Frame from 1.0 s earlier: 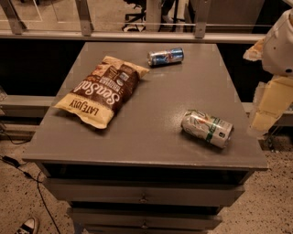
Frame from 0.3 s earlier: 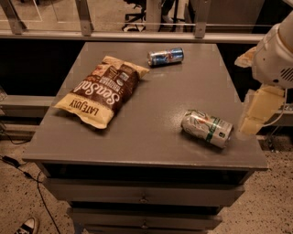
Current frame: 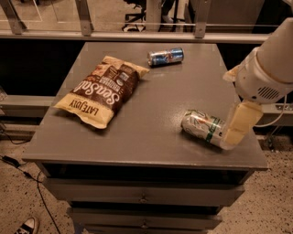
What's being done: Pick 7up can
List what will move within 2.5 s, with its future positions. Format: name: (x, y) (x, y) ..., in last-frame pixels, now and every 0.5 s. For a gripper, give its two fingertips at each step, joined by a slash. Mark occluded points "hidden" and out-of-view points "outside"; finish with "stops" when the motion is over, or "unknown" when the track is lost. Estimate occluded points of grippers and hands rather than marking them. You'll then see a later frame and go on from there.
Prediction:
silver and green 7up can: (207, 128) (207, 128) (207, 128) (206, 127) (203, 122) (203, 110)
robot gripper: (226, 147)/(225, 77) (213, 157)/(215, 91) (204, 155)/(208, 103) (199, 147)/(204, 110) (196, 135)/(201, 110) (196, 122)/(201, 97)

